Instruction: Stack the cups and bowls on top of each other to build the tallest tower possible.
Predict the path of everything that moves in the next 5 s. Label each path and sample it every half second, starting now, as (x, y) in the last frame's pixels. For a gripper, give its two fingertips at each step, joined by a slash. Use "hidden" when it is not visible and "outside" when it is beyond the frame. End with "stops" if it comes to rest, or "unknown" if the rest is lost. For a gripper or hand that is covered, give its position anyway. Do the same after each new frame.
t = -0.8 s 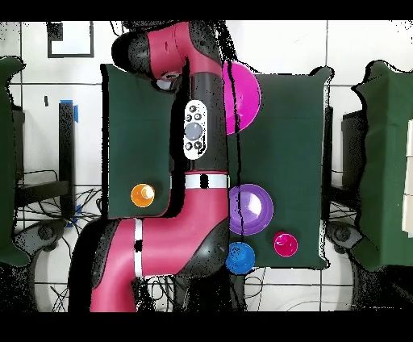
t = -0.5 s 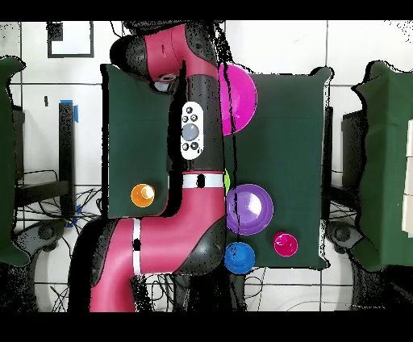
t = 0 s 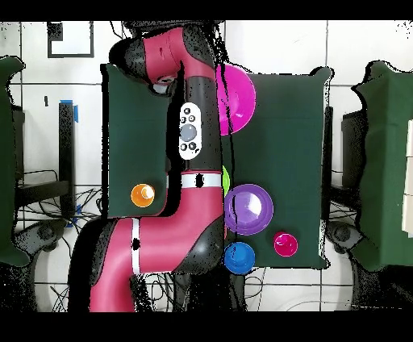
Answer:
gripper: (202, 83)/(202, 83) (196, 81)/(206, 85) (194, 81)/(204, 85) (183, 73)/(195, 78) (174, 77)/(187, 82) (180, 106)/(193, 112) (191, 127)/(204, 133) (200, 143)/(213, 150) (212, 157)/(224, 164) (213, 171)/(224, 178) (215, 184)/(225, 190)

